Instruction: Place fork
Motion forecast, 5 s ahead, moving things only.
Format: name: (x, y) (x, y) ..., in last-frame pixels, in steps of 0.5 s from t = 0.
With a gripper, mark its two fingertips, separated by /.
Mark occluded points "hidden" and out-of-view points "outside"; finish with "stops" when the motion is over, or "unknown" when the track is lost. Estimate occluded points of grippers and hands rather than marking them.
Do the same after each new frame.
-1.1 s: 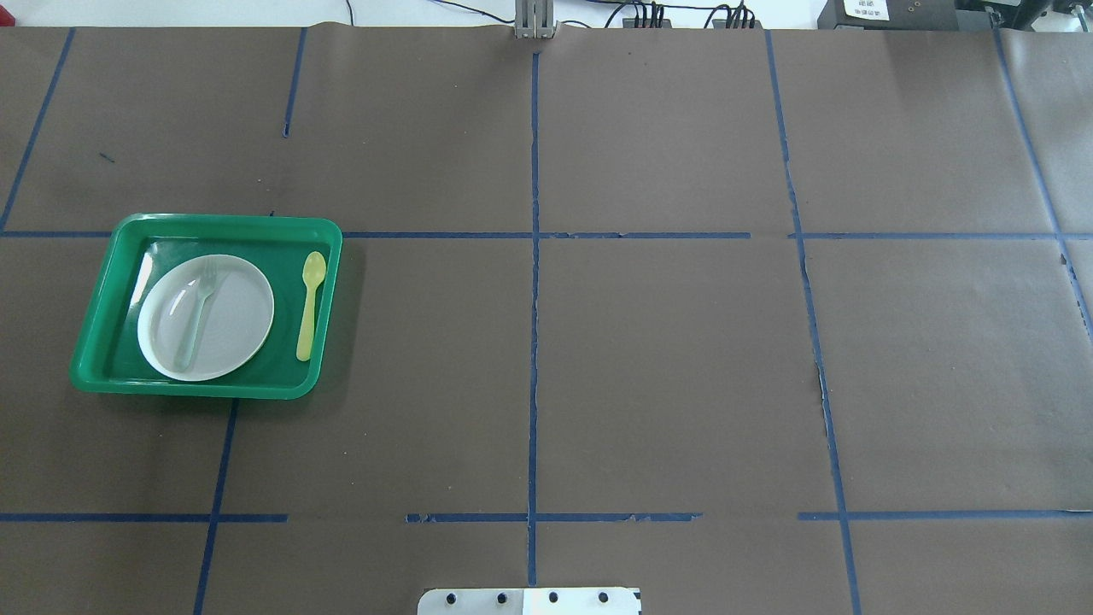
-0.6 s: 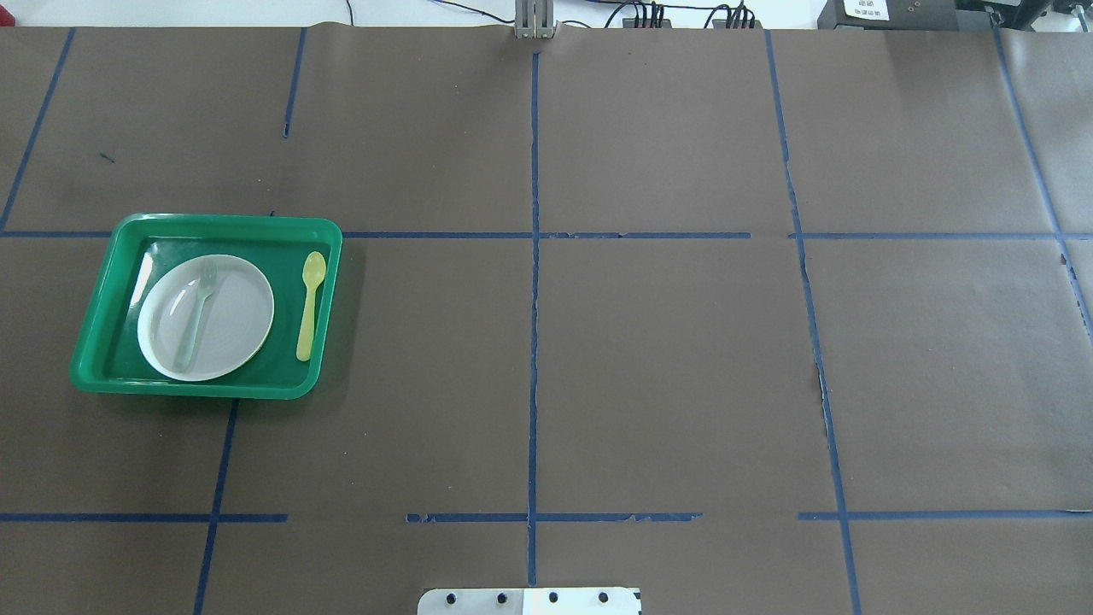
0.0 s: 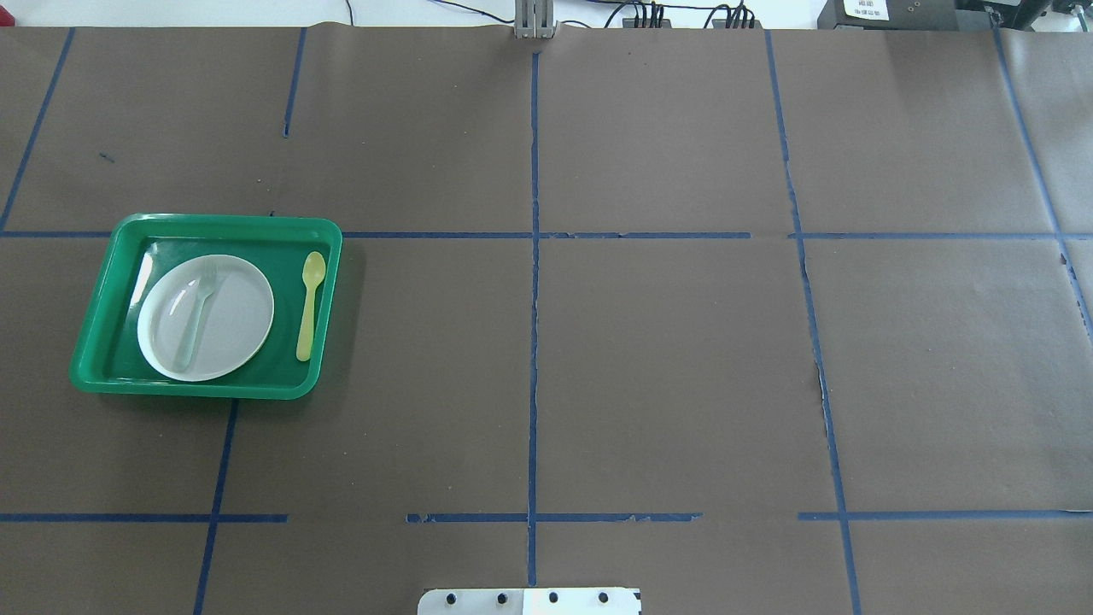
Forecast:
pale plastic fork: (198, 316) (198, 316) (198, 316) (198, 316) (198, 316) (197, 316) (190, 314) (164, 307) (138, 301) (129, 297) (119, 293)
robot's left gripper: outside (38, 224)/(108, 224) (139, 280)/(202, 282) (172, 300)/(231, 305) (180, 305)/(227, 309) (185, 308)/(221, 311) (198, 311)/(207, 312) (196, 307)/(205, 308) (144, 298)/(154, 299) (101, 288)/(111, 289) (106, 287)/(116, 288)

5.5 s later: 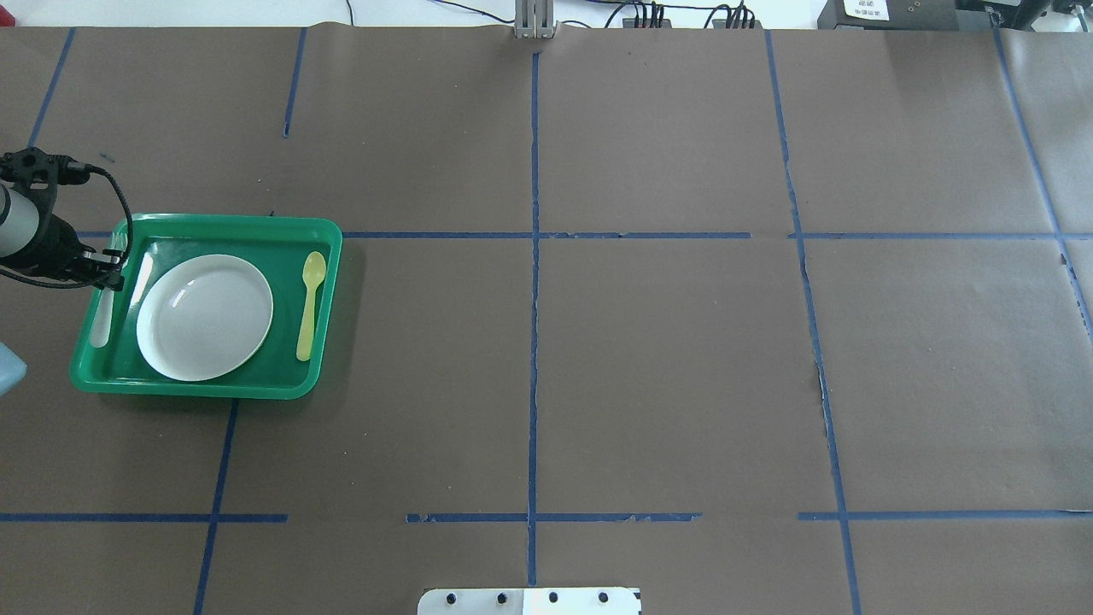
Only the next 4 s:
pale plastic fork: (109, 289) (113, 290) (125, 294) (135, 297) stops
robot's left gripper: (110, 286)/(120, 286) (114, 285)/(124, 285) (117, 286)/(126, 286) (102, 289)/(149, 290) (82, 249)/(144, 256) outside/(22, 188) outside outside outside

